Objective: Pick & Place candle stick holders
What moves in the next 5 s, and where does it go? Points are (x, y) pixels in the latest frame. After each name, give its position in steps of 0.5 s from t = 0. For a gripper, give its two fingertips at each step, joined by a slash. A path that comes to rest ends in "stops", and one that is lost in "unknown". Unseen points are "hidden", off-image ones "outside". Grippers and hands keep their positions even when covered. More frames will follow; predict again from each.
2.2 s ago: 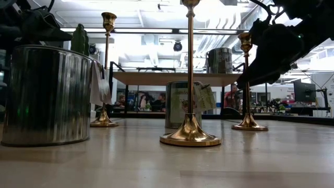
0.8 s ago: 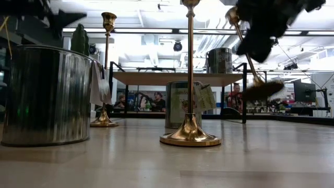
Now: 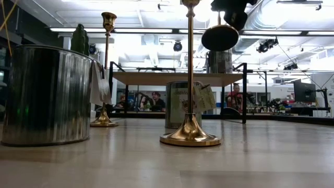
short brass candlestick holder: (219, 8) (219, 9) (219, 8) (219, 8) (218, 8) (217, 8) (218, 9) (218, 8) (215, 10) (211, 13) (189, 15)
robot's right gripper: (210, 8)/(210, 8) (210, 8)/(210, 8) (211, 6)/(211, 7) (209, 4)/(209, 5) (208, 6)/(208, 6) (208, 5)/(208, 6) (209, 6)/(209, 7) (209, 6)/(209, 6) (210, 4)/(209, 8) (222, 7)/(219, 23) outside/(232, 17)

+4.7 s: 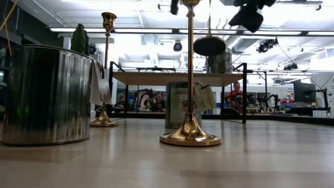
short brass candlestick holder: (210, 14) (175, 16) (167, 25) (154, 36) (141, 47) (138, 51) stops
robot's left gripper: outside outside (170, 9)/(174, 6) (155, 21)/(159, 20) (139, 36)/(143, 35) (136, 40)/(140, 40) (136, 42)/(141, 42) (137, 44)/(141, 44) (138, 45)/(143, 44) (135, 48)/(144, 48) (129, 41)/(140, 41)
robot's right gripper: (232, 7)/(228, 24) outside/(231, 16) (232, 2)/(230, 18) (228, 7)/(229, 21) (227, 9)/(229, 22) stops

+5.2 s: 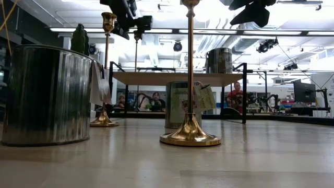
robot's left gripper: (128, 38)/(141, 38) (131, 37)/(143, 37) (131, 33)/(143, 33) (123, 20)/(136, 18) (112, 14)/(117, 9) (88, 19)/(86, 8) (96, 47)/(93, 37) (112, 51)/(112, 40) (112, 49)/(113, 43) (114, 46)/(114, 42) (115, 44)/(115, 42)

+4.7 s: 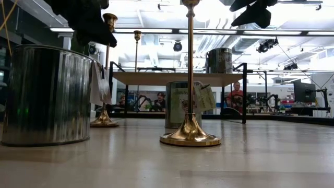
medium brass candlestick holder: (106, 70) (109, 62) (120, 29) (127, 8) (131, 11) (135, 36) (132, 39) stops
robot's left gripper: (115, 44)/(115, 43) (117, 40)/(117, 38) (123, 6)/(123, 4) outside outside (138, 22)/(140, 22) (136, 24)/(137, 24) (135, 26)/(137, 26) stops

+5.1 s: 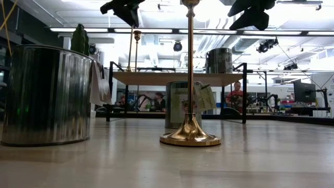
robot's left gripper: (133, 27)/(136, 27) (129, 27)/(139, 25) (122, 20)/(131, 17) (101, 10)/(109, 4) outside (72, 12)/outside (65, 30)/(48, 9) (83, 34)/(62, 7) (83, 41)/(62, 18) (86, 30)/(78, 12) (69, 22)/outside
robot's right gripper: (226, 17)/(229, 29) (227, 17)/(229, 30) (228, 20)/(231, 31) (228, 20)/(231, 31) (228, 20)/(230, 31) (230, 20)/(231, 31) (231, 19)/(230, 30) (232, 20)/(232, 31) (231, 30)/(227, 41) (201, 44)/(199, 53) (199, 50)/(196, 59)

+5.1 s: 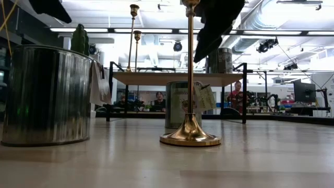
labelled metal tin with paper tag: (184, 105) (184, 105) (180, 105) (178, 105) (180, 105) (182, 105) (181, 105) (181, 104) (186, 85) (188, 53) (186, 35)
robot's left gripper: (70, 21)/outside (64, 29)/(60, 8) (62, 33)/(57, 13) (60, 34)/(54, 15) (60, 35)/(54, 16) (60, 35)/(53, 16) stops
robot's right gripper: (196, 53)/(194, 63) (186, 77)/(188, 83) (175, 85)/(179, 92) (169, 90)/(175, 93) (172, 87)/(176, 87) (180, 93)/(184, 96) (174, 99)/(180, 102) (176, 104)/(181, 107) (179, 87)/(190, 94) (175, 41)/(189, 54) (178, 31)/(192, 40)

